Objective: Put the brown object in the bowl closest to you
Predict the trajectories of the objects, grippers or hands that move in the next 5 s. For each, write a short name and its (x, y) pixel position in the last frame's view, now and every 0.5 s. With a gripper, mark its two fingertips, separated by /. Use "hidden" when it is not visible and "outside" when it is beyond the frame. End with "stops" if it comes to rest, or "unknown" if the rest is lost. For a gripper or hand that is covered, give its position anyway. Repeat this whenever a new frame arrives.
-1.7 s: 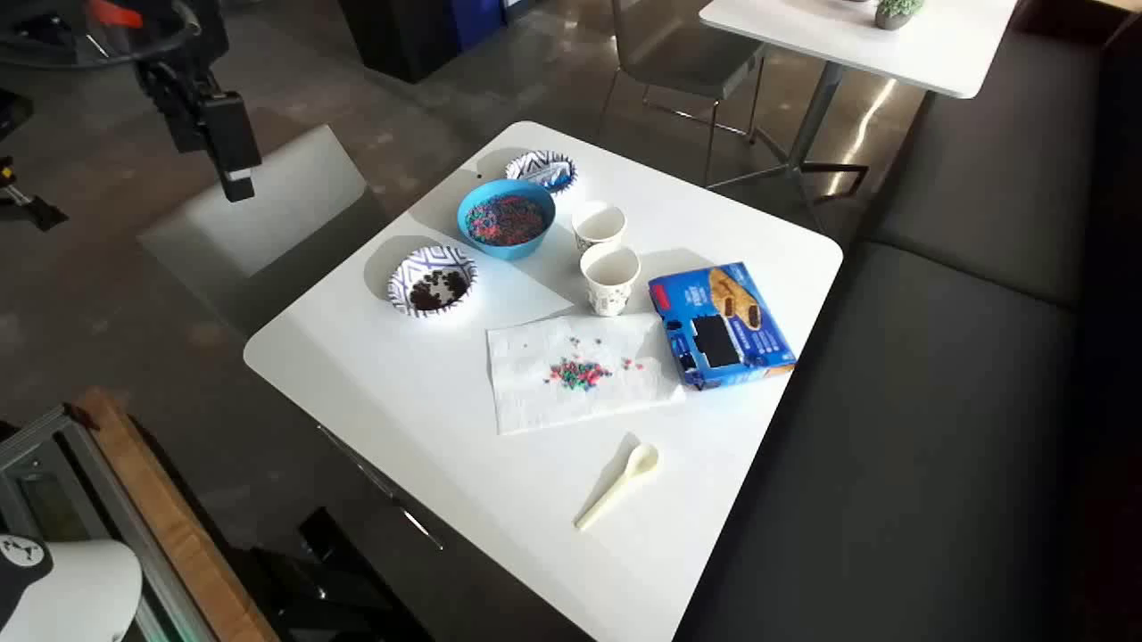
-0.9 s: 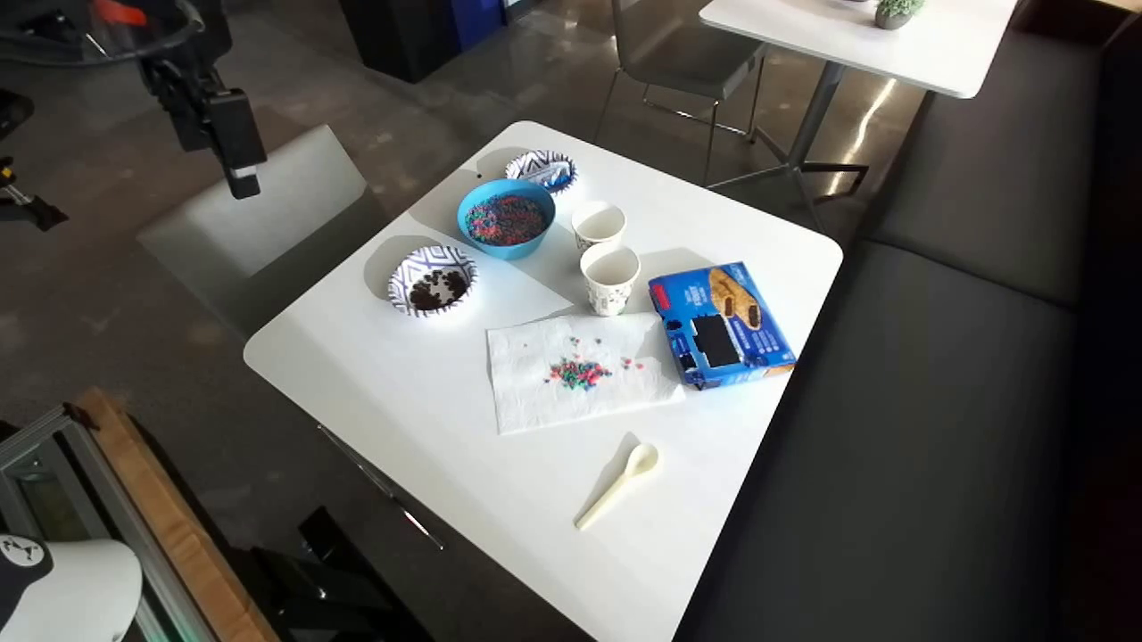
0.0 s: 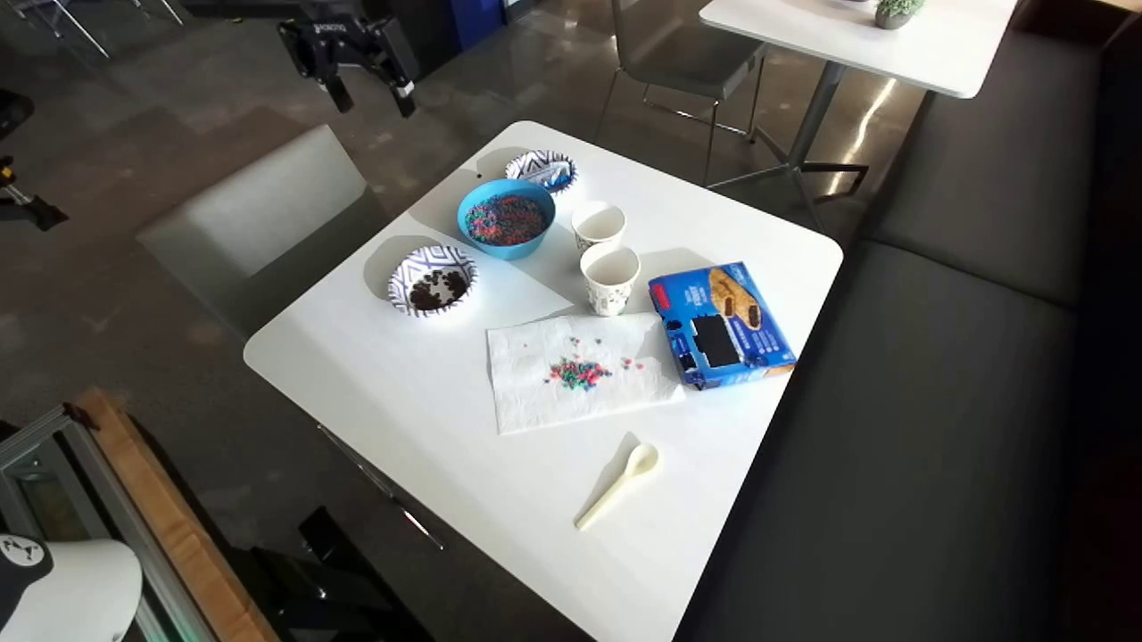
gripper: (411, 113)/(353, 110) (417, 103)/(357, 102) (438, 95)/(380, 92) (459, 100)/(406, 101) (464, 113)/(416, 123) (481, 128)/(436, 141) (485, 146)/(443, 159) (492, 158)/(452, 171) stops

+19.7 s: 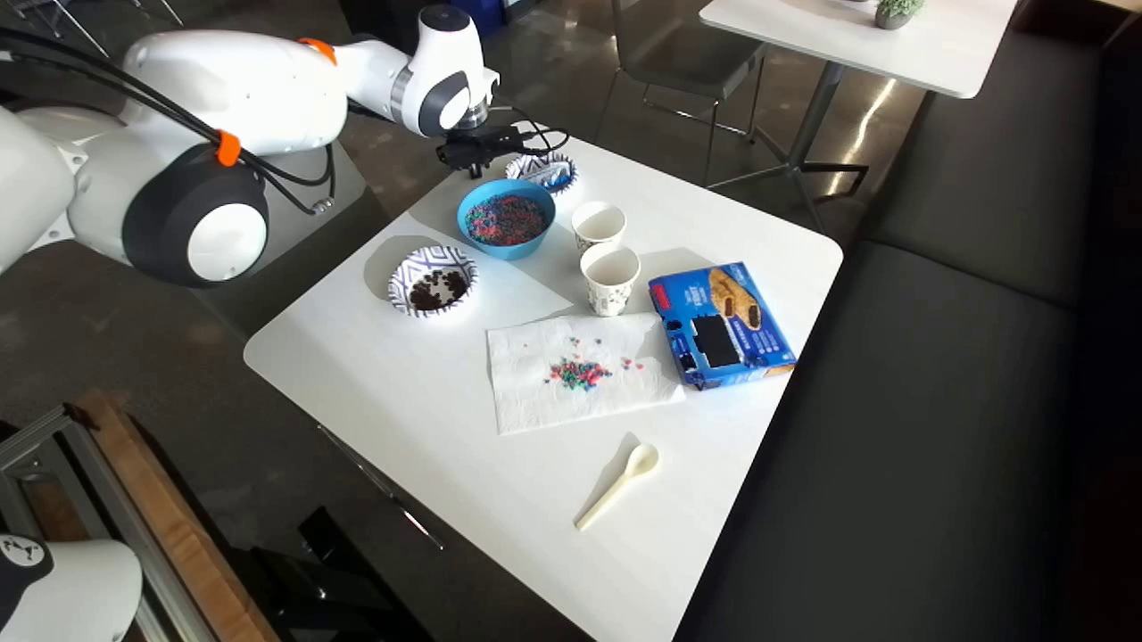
small brown piece: (476, 175) (476, 175) (475, 175) (475, 175) (473, 173) (473, 173) (462, 179) (442, 190) (427, 210) (424, 228) (423, 247)
gripper: (479, 174)/(474, 176) (478, 174)/(475, 175) (478, 174)/(474, 175) (476, 173)/(474, 174) (475, 171)/(473, 172) (475, 171)/(473, 172) (464, 180)/(462, 180) (444, 192)/(443, 192) (431, 209)/(429, 209) (420, 233)/(418, 232) (422, 250)/(419, 249)

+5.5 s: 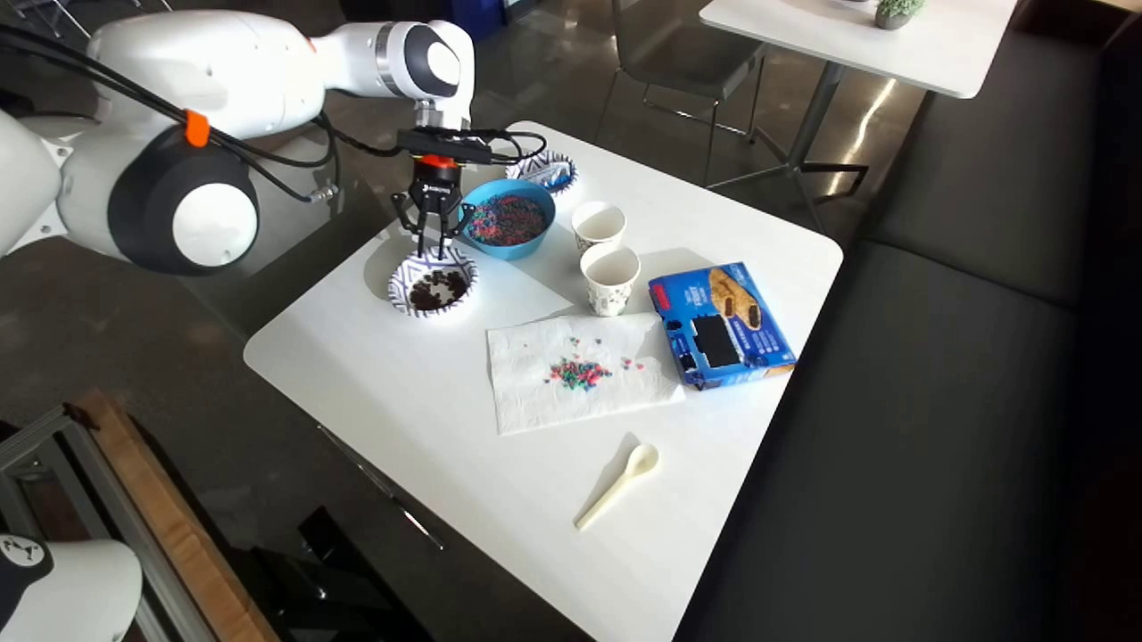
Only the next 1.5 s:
gripper: (442, 260)/(423, 258) (453, 245)/(406, 243) (474, 192)/(426, 199) (489, 139)/(446, 153)

